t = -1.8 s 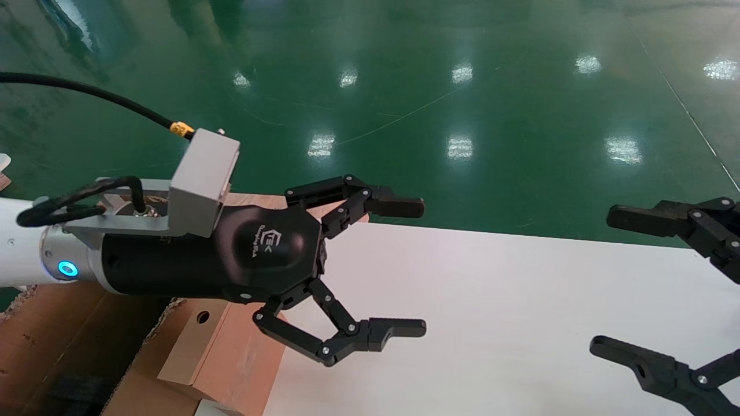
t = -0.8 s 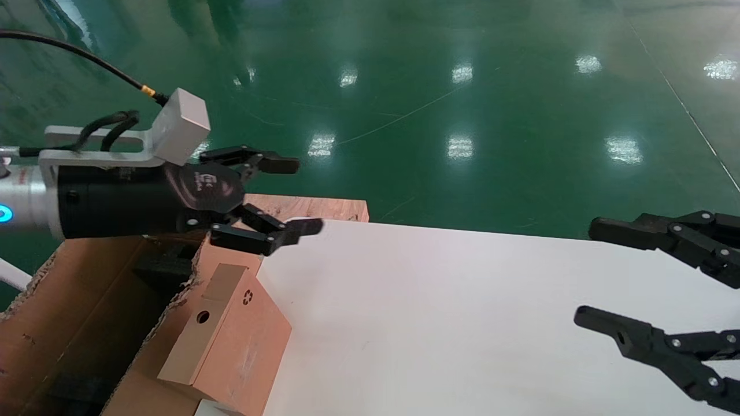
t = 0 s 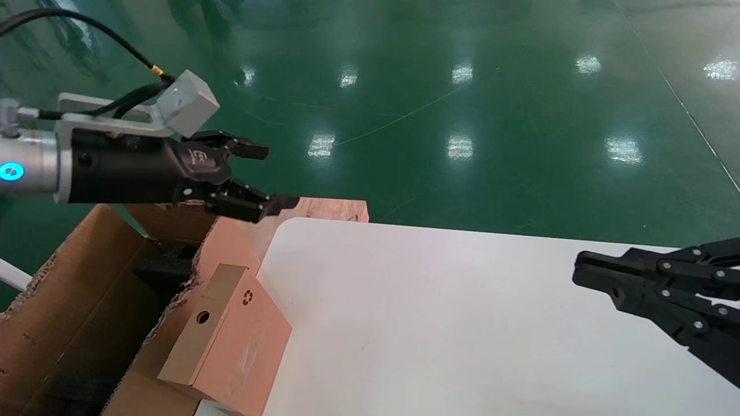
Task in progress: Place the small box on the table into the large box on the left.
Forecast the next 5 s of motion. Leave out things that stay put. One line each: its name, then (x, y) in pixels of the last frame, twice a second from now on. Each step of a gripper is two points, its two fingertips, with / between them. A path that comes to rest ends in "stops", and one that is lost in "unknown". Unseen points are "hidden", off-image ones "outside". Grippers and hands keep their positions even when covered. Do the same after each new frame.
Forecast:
small brown cardboard box: (227, 339) (227, 339) (227, 339) (227, 339) (227, 339) (227, 339) (227, 339) (227, 339) (226, 339) (244, 291) (193, 154)
robot's left gripper: (305, 200)/(285, 156) (281, 213)/(253, 182) (263, 247)/(234, 218) (259, 289)/(231, 259) (264, 320)/(236, 289) (260, 320)/(232, 290) (258, 322)/(230, 292) (258, 322)/(231, 292) (257, 319)/(235, 295) (271, 267)/(260, 255) (242, 87)/(234, 79)
robot's right gripper: (725, 315)/(728, 295) (725, 308)/(726, 301) (725, 308)/(726, 301) (725, 308)/(726, 301) (725, 308)/(726, 301) (725, 308)/(726, 301) (726, 308)/(727, 301) (726, 314)/(728, 296) (731, 342)/outside outside outside

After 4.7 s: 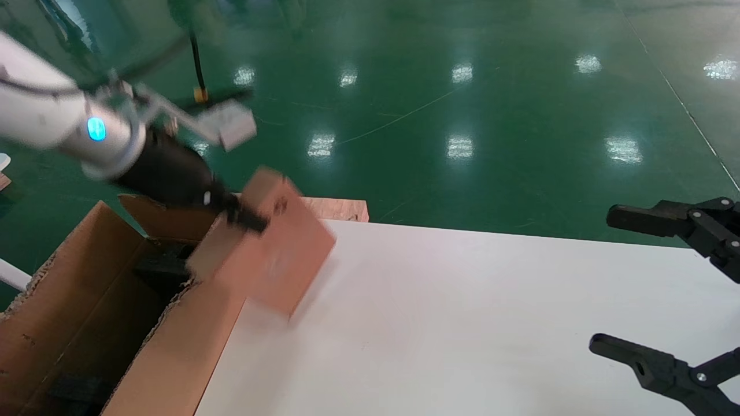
small brown cardboard box: (262, 243) (146, 94) (67, 166) (76, 249) (87, 284) (83, 306) (73, 316) (63, 323) (53, 330) (88, 335) (123, 340)
robot's left gripper: (280, 200)/(271, 190) (173, 51)/(163, 42) (59, 133)/(47, 126) (94, 216)/(85, 211) (113, 251)/(104, 247) (110, 270)/(102, 266) (97, 282)/(89, 279) (69, 296)/(62, 292) (58, 303)/(51, 300) (60, 305)/(47, 299) (75, 300)/(48, 287)

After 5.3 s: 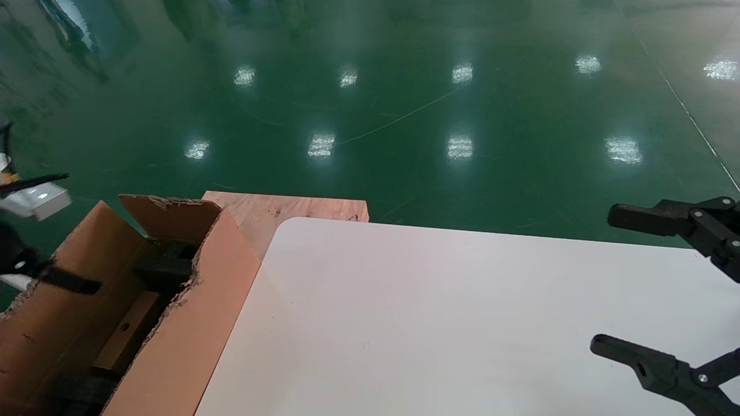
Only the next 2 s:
robot's left gripper: (124, 273)/(97, 253) (237, 228)/(217, 195) (295, 228)/(278, 191) (365, 262)/(355, 214) (420, 293)/(415, 229)

